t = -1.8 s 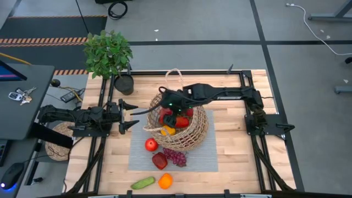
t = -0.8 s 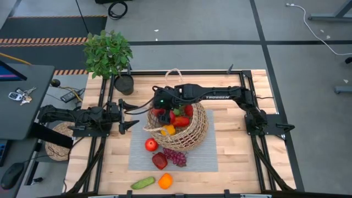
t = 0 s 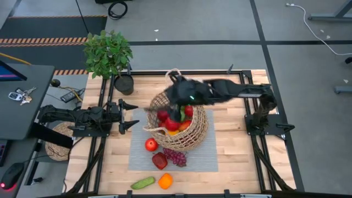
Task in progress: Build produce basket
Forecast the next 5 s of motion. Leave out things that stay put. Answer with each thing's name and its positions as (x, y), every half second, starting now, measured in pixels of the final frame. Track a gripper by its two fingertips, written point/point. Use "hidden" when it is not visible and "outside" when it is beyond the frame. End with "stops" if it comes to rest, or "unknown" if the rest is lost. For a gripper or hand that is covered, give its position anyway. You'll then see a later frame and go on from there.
orange fruit: (166, 181) (166, 181) (166, 181) (166, 181) (166, 181) (165, 181) (165, 177) (170, 154) (177, 125) (178, 113) (177, 105)
robot's right gripper: (161, 110)/(164, 93) (165, 167)/(160, 148) (165, 193)/(155, 179) (163, 197)/(154, 184) (164, 196)/(156, 183) (164, 191)/(157, 179) (162, 187)/(157, 178) (163, 166)/(163, 155) (171, 128)/(173, 115) (175, 119)/(171, 113) (175, 109)/(169, 105)

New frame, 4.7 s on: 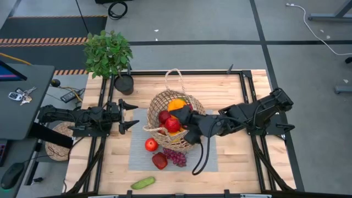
orange fruit: (178, 108) (177, 103) (175, 98) (174, 93) (172, 102) (172, 102) (173, 104) (169, 114) (172, 116) (172, 116) (168, 114)
robot's right gripper: (175, 116)/(170, 112) (172, 111)/(168, 103) (167, 102)/(174, 92) (166, 98)/(172, 87) (165, 107)/(169, 96) (166, 107)/(169, 96) (165, 109)/(169, 99) (161, 115)/(164, 108) (181, 138)/(176, 133) (165, 114)/(168, 104) (161, 122)/(164, 113)

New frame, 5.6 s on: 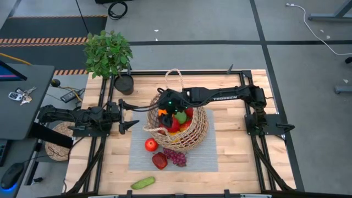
orange fruit: (165, 111) (168, 107) (170, 104) stops
green cucumber: (143, 183) (143, 183) (143, 183) (143, 183) (143, 183) (143, 183) (143, 183) (143, 183) (142, 182) (140, 178) (148, 165)
robot's right gripper: (158, 118)/(161, 109) (160, 118)/(163, 107) (164, 114)/(167, 99) (165, 156)/(165, 138) (160, 180)/(155, 165) (147, 193)/(141, 178) (143, 189)/(138, 176) (149, 189)/(144, 176) (149, 186)/(145, 177) (146, 182)/(144, 176) (155, 168)/(154, 161)

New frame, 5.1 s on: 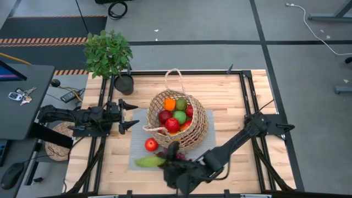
green cucumber: (150, 161) (164, 126) (170, 98) (172, 106) (173, 113) (176, 104) (178, 98) (176, 107) (172, 111) (166, 112) (164, 110)
robot's right gripper: (157, 163)/(157, 156) (170, 128)/(172, 121) (176, 101)/(177, 95) (178, 100)/(178, 94) (180, 113)/(178, 105) (179, 104)/(180, 97) (182, 101)/(185, 96) (178, 114)/(181, 109) (172, 119)/(175, 114) (168, 116)/(170, 111) (169, 113)/(172, 103)

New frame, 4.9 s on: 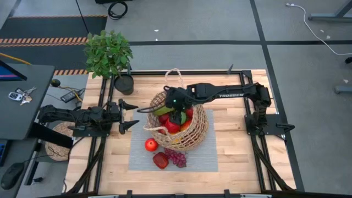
robot's right gripper: (169, 115)/(172, 106) (171, 119)/(173, 106) (189, 132)/(190, 119) (208, 123)/(209, 112) (222, 121)/(221, 111) (227, 122)/(225, 113) (224, 128)/(221, 120) (221, 120)/(221, 115) (219, 114)/(219, 114) (218, 109)/(219, 107) (218, 109)/(219, 107)

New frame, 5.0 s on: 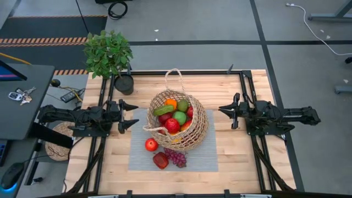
dark red bell pepper: (161, 160) (161, 160) (161, 160) (161, 160) (161, 160) (161, 160) (161, 160) (161, 160) (162, 161) (164, 162) (173, 155)
robot's left gripper: (139, 107)/(139, 119) (138, 111)/(137, 124) (137, 132)/(126, 145) (147, 142)/(145, 157) (156, 158)/(156, 175) (166, 158)/(163, 174) (165, 155)/(160, 169) (163, 154)/(158, 168) (162, 155)/(158, 168) (166, 157)/(163, 172) (174, 145)/(171, 161)

